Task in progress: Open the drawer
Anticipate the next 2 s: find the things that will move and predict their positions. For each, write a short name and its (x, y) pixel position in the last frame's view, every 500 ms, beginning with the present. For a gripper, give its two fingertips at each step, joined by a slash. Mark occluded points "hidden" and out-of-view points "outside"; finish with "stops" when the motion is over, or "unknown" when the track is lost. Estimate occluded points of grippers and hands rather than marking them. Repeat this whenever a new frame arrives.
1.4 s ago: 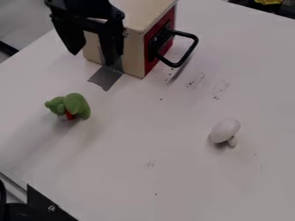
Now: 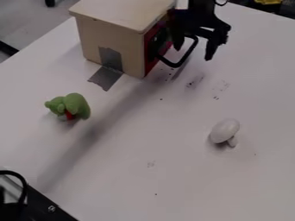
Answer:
red-fronted wooden drawer: (136, 35) (137, 35) (140, 36) (154, 41) (174, 48)
black robot gripper: (177, 50)/(207, 60) (184, 59)/(209, 69) (187, 66)/(202, 72) (202, 70)/(210, 74) (225, 76)/(233, 79)

